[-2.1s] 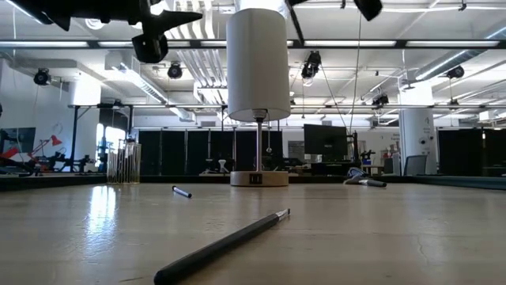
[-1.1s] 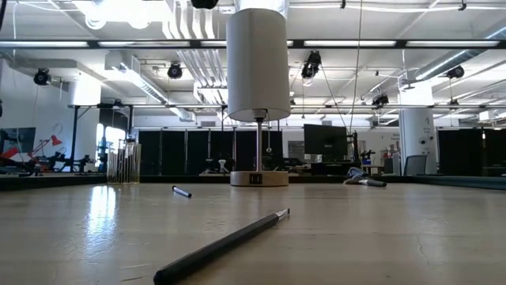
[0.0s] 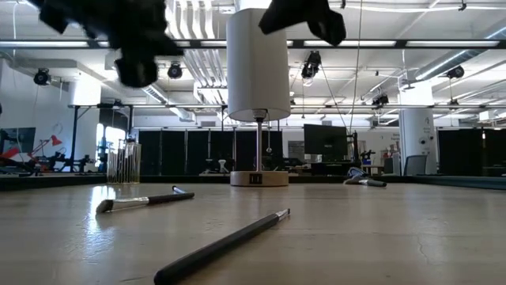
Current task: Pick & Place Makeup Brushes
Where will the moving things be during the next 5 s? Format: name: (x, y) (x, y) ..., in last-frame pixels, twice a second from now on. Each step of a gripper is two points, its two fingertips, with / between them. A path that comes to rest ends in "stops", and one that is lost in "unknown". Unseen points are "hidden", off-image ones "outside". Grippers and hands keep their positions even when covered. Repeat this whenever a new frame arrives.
angled makeup brush with black handle: (146, 201) (148, 201) (149, 201) (152, 201) (158, 189) (189, 124) (252, 42) (257, 45) (259, 43) (260, 36) (264, 33)
robot's left gripper: (182, 49)/(182, 49) (135, 114)/(135, 113) (146, 155)/(161, 149) (106, 198)/(130, 196) (86, 222)/(88, 222) (137, 119)/(137, 119) (217, 39)/(217, 39) (221, 42)/(221, 42) (220, 37)/(220, 37) (221, 25)/(221, 25) (218, 14)/(221, 4)
robot's right gripper: (263, 27)/(264, 29) (302, 55)/(302, 55) (330, 55)/(330, 55) (356, 46)/(356, 46) (356, 41)/(356, 41) (345, 30)/(344, 31) (326, 19)/(320, 29) (298, 48)/(292, 51) (294, 55)/(292, 56) (295, 54)/(289, 56) (296, 52)/(295, 53)

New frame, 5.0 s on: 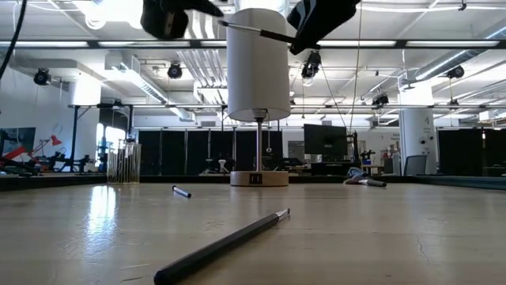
angled makeup brush with black handle: (264, 33) hidden hidden hidden hidden (151, 95) (140, 117) (133, 143) (131, 151) (130, 155) (129, 159)
robot's left gripper: (218, 14)/(221, 4) outside outside outside outside (158, 72)/(158, 71) (138, 102)/(139, 101) (134, 123)/(134, 123) (130, 130)/(136, 130) (148, 109)/(151, 108) (172, 115)/(173, 114)
robot's right gripper: (296, 52)/(295, 53) outside outside outside outside outside outside (276, 0)/(276, 0) (276, 0)/(276, 0) (291, 10)/(291, 10) (312, 54)/(312, 54)

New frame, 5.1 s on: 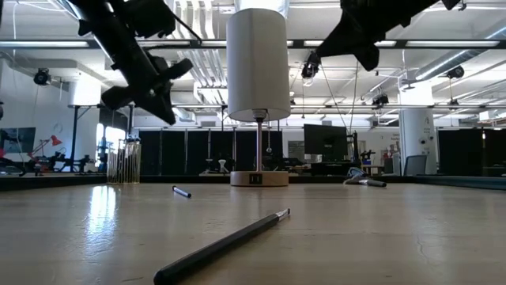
small glossy makeup brush: (182, 192) (182, 192) (182, 192) (155, 188) (159, 139) (158, 105) (151, 103) (142, 119) (133, 134) (129, 144) (128, 151)
robot's left gripper: (172, 121)/(173, 120) (162, 161)/(173, 158) (166, 182)/(179, 180) (166, 191)/(167, 190) (171, 136)/(171, 136) (152, 71)/(152, 71) (154, 83)/(154, 83) (139, 99)/(139, 99) (135, 116)/(135, 116) (140, 120)/(140, 120) (134, 122)/(134, 122)

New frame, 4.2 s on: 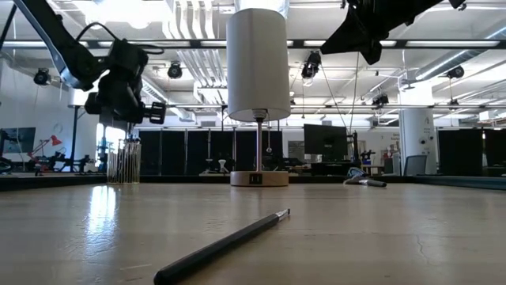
small glossy makeup brush: (129, 140) (128, 147) (128, 154) (127, 161) stops
thin black makeup brush: (224, 245) (224, 245) (224, 245) (224, 245) (224, 245) (224, 245) (224, 245) (224, 245) (224, 245) (203, 231) (195, 200)
robot's left gripper: (136, 120)/(136, 120) (140, 118)/(140, 118) (133, 128)/(133, 128) (131, 122)/(137, 122) (160, 101)/(162, 100) (172, 80)/(172, 80) (155, 100)/(155, 100) (149, 111)/(149, 111) (149, 112)/(149, 112) (145, 115)/(145, 115) (141, 97)/(143, 90)
robot's right gripper: (321, 52)/(321, 52) (321, 52)/(321, 52) (321, 51)/(321, 51) (321, 50)/(321, 50) (333, 69)/(333, 69) (342, 66)/(342, 66) (354, 80)/(354, 80) (316, 139)/(304, 146) (295, 194)/(279, 195) (294, 226)/(289, 226) (278, 182)/(278, 182)

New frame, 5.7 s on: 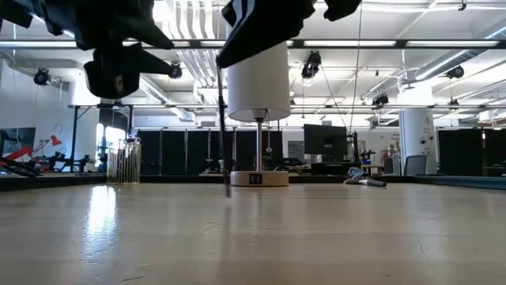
thin black makeup brush: (224, 129) (210, 133) (211, 132) (192, 182) (183, 198) (181, 199) (182, 199) (199, 183) (225, 121) hidden hidden
robot's left gripper: (168, 66)/(169, 45) (176, 85)/(176, 69) (201, 92)/(201, 78) (215, 92)/(215, 78) (175, 112)/(174, 105) (153, 100)/(152, 94) (140, 96)/(140, 89) (148, 85)/(149, 79) (164, 22)/(164, 15) outside outside
robot's right gripper: (222, 65)/(222, 65) (219, 68)/(219, 68) (218, 68)/(218, 68) (215, 66)/(215, 66) (238, 107)/(238, 108) (237, 180)/(235, 179) (232, 201)/(231, 200) (243, 198)/(243, 198) (237, 97)/(238, 97) outside outside

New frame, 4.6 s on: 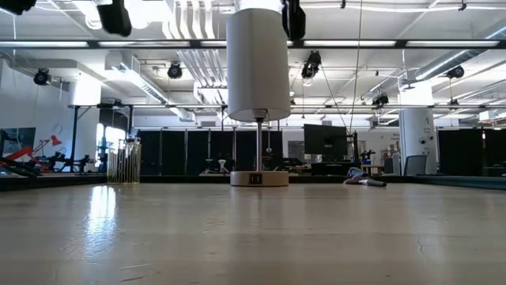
thin black makeup brush: hidden hidden hidden hidden (201, 71) (168, 99) (136, 130) (134, 149) (133, 157) stops
robot's left gripper: outside outside outside outside (202, 32)/(202, 31) (160, 91)/(161, 91) (139, 109)/(140, 109) (132, 127)/(136, 128) (133, 115)/(140, 115) (191, 86)/(192, 85) (194, 87)/(194, 87)
robot's right gripper: outside outside outside outside outside (306, 22)/(306, 22) (323, 35)/(323, 35) (323, 36)/(323, 36) (323, 55)/(323, 55) (356, 115)/(356, 115) (358, 165)/(366, 167)

